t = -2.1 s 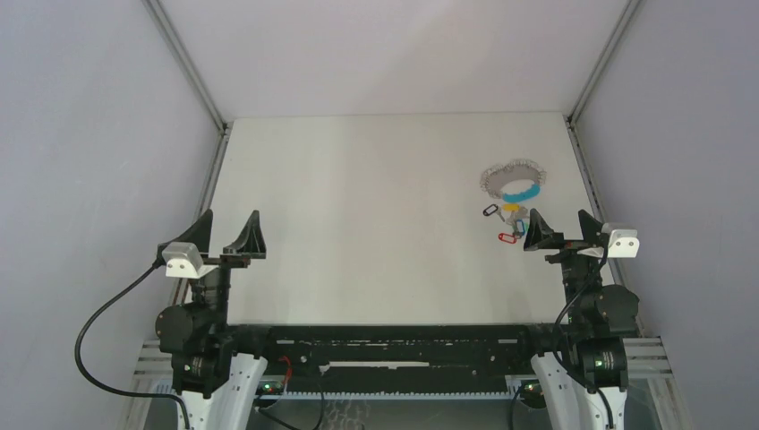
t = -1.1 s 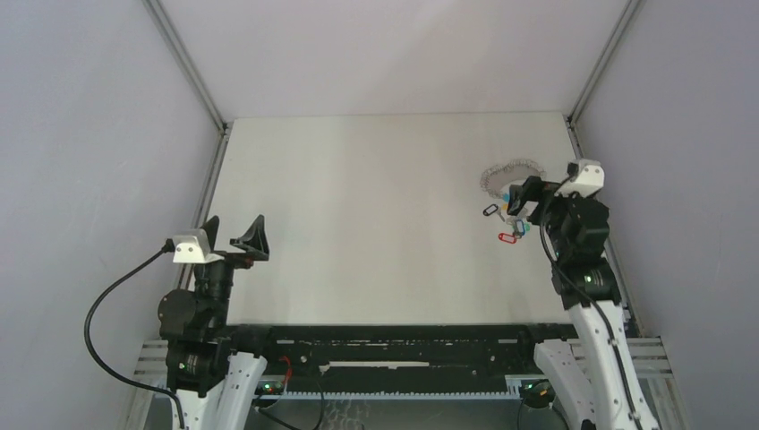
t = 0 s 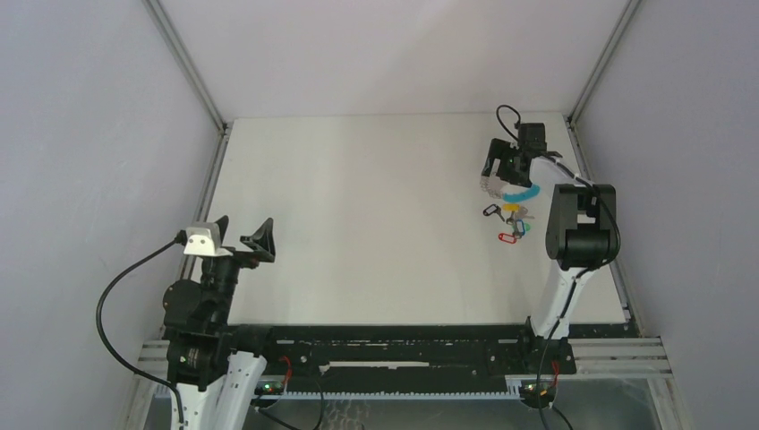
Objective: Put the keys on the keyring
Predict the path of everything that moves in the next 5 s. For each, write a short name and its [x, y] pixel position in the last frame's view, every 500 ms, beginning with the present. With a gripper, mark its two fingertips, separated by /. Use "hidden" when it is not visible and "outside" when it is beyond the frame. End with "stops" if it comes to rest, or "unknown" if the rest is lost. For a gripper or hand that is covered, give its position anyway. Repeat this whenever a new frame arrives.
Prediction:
large metal keyring with blue handle: [514, 181] [510, 180] [483, 182] [436, 201] [398, 237] [396, 251] stops
robot's left gripper: [229, 214]/[269, 216] [231, 214]/[271, 217] [232, 214]/[272, 217] [234, 214]/[274, 217] [257, 213]/[292, 218] [296, 218]/[321, 219] [338, 229]/[358, 230] [348, 243]/[368, 245] [348, 248]/[368, 250] stops
robot's right gripper: [485, 173]/[512, 181] [477, 176]/[503, 185] [446, 181]/[468, 184] [396, 209]/[416, 204] [365, 266]/[384, 252] [382, 270]/[404, 254] [420, 248]/[443, 243] [415, 242]/[432, 238] [411, 241]/[419, 238] [410, 224]/[417, 221] [408, 230]/[420, 225]

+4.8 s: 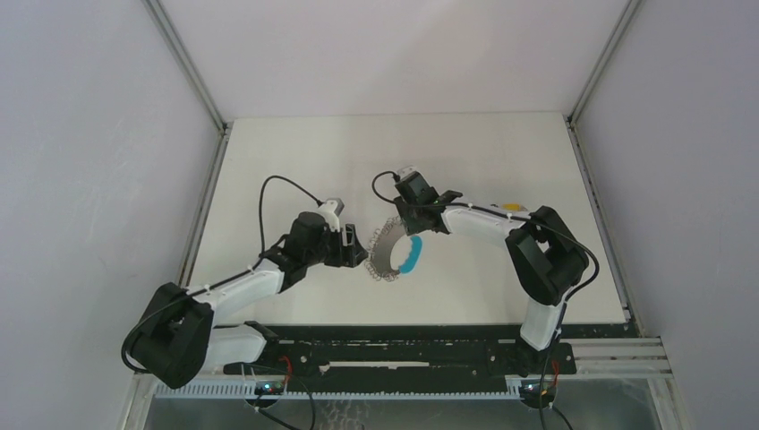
large metal keyring with blue handle: [394, 248] [394, 248] [394, 248] [385, 252] [363, 265] stops
robot's right gripper: [410, 226]/[421, 221] [411, 240]/[426, 235] [410, 232]/[424, 226] [404, 233]/[414, 228] [382, 263]/[393, 257] [432, 233]/[445, 230] [451, 227]/[464, 226] [403, 246]/[411, 242] [385, 251]/[391, 247] [385, 253]/[389, 251] [386, 255]/[389, 253]

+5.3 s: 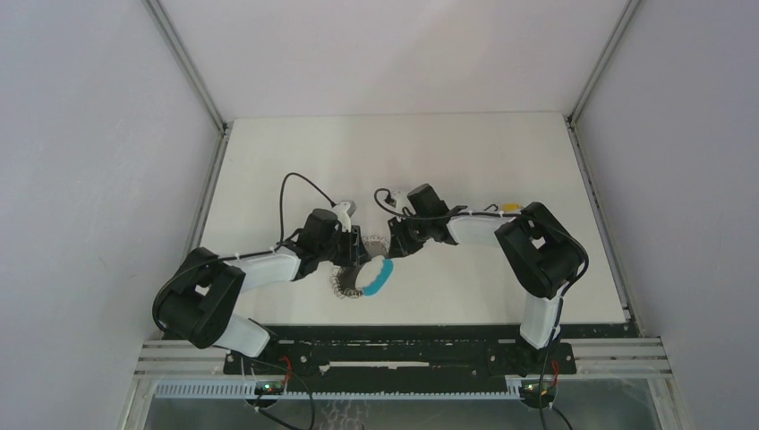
large metal keyring with blue handle: [362, 266] [362, 266] [362, 265] [362, 263] [363, 262] [374, 255] [388, 247] stops
robot's left gripper: [361, 256]/[370, 258] [360, 256]/[370, 258] [360, 256]/[370, 258] [361, 256]/[370, 258] [359, 252]/[369, 254] [358, 236]/[368, 243] [352, 230]/[363, 241] [360, 235]/[371, 250] [372, 226]/[381, 245] [375, 228]/[381, 247] [376, 232]/[381, 250]
robot's right gripper: [388, 255]/[391, 254] [386, 257]/[389, 255] [386, 255]/[390, 253] [386, 253]/[388, 251] [387, 248]/[388, 248] [388, 233]/[388, 232] [384, 231]/[384, 230] [389, 230]/[389, 229] [393, 228]/[393, 227] [389, 234]/[389, 233] [388, 237]/[388, 236]

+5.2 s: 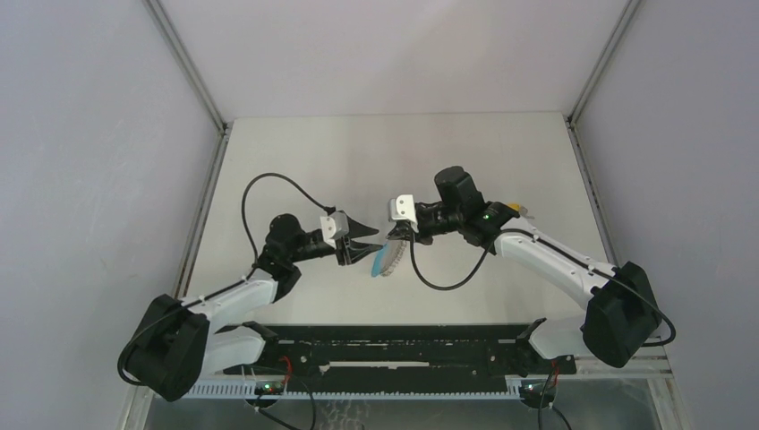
large metal keyring with blue handle: [389, 252] [385, 259] [386, 260] [388, 261] [385, 261] [384, 261] [383, 262] [382, 262] [378, 264] [379, 263] [382, 255]

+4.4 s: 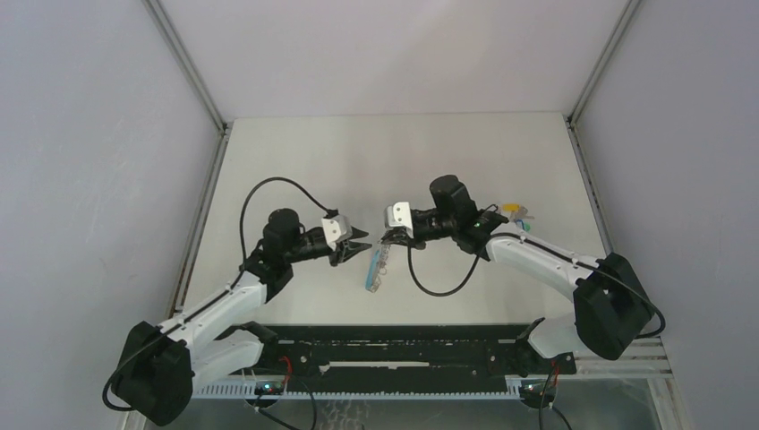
robot's left gripper: [369, 235]/[371, 244] [372, 230]/[374, 240] [373, 232]/[376, 241] [375, 238]/[376, 243] [378, 239]/[378, 240] [379, 241]/[379, 241] [371, 235]/[371, 235] [359, 239]/[359, 239] [361, 245]/[361, 245] [364, 248]/[364, 248] [370, 257]/[370, 257]
robot's right gripper: [382, 240]/[382, 239] [381, 232]/[381, 232] [378, 234]/[378, 233] [378, 235]/[378, 235] [376, 238]/[376, 237] [378, 241]/[378, 233] [387, 257]/[392, 235] [370, 261]/[377, 240] [371, 253]/[372, 251] [376, 248]/[376, 247] [383, 253]/[385, 245]

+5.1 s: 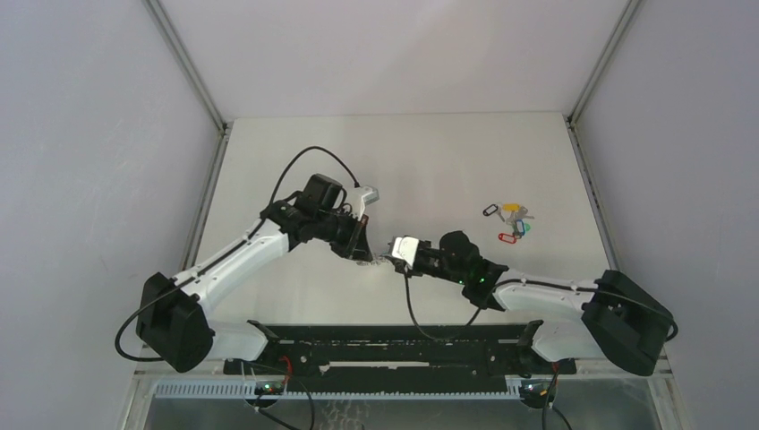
large metal keyring with blue handle: [378, 254] [383, 257] [386, 261] [384, 257] [388, 264] [390, 267] [391, 263] [392, 260] [393, 257] stops
robot's left gripper: [371, 258]/[371, 258] [380, 245]/[380, 245] [383, 248]/[383, 248] [384, 252]/[384, 252] [385, 254]/[385, 254] [386, 253]/[386, 253] [385, 252]/[385, 252] [383, 251]/[383, 251] [382, 252]/[382, 252] [367, 249]/[370, 249] [363, 223]/[368, 227]

